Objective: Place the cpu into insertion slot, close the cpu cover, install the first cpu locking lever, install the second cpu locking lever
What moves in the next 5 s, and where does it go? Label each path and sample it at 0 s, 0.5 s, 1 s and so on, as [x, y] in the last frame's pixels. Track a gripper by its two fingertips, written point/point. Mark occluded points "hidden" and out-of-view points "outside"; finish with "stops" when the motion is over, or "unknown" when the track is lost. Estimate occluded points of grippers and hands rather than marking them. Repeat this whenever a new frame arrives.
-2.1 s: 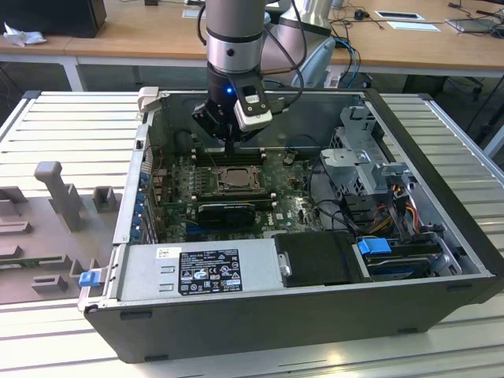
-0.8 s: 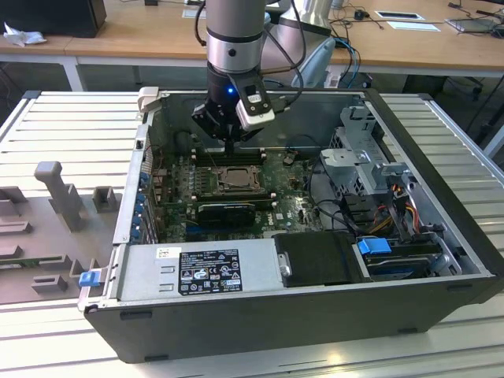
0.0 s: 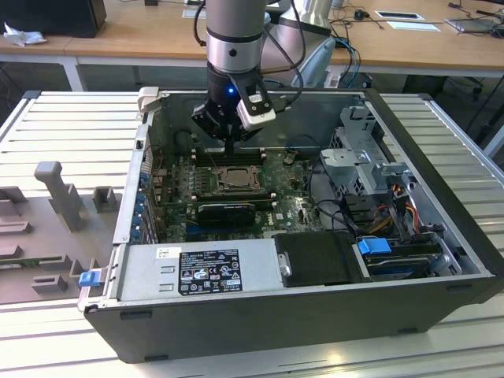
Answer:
metal cpu locking lever: [208, 154] [208, 154] [208, 154] [208, 154] [208, 154] [208, 154] [208, 154] [208, 154] [209, 154] [214, 154] [224, 157]
gripper: [229, 156]/[229, 156] [229, 156]/[229, 156] [224, 156]/[224, 156] [221, 156]/[221, 156] [219, 156]/[219, 156] [207, 156]/[207, 156] [199, 157]/[199, 157] [197, 154]/[196, 154] [197, 150]/[197, 150] [206, 150]/[206, 150] [221, 151]/[221, 151]

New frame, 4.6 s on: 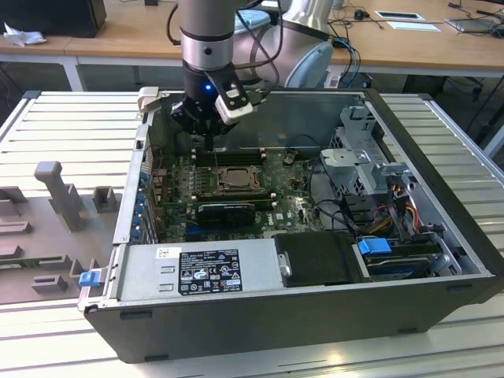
metal cpu locking lever: [215, 154] [227, 157] [234, 160] [234, 160] [234, 160] [234, 160] [234, 160] [235, 161] stops
gripper: [209, 150]/[209, 150] [223, 151]/[222, 151] [224, 150]/[224, 150] [226, 153]/[226, 153] [230, 155]/[229, 155] [235, 155]/[234, 155] [236, 156]/[236, 156] [239, 157]/[238, 157] [240, 159]/[240, 159] [243, 160]/[242, 160] [244, 161]/[244, 161]

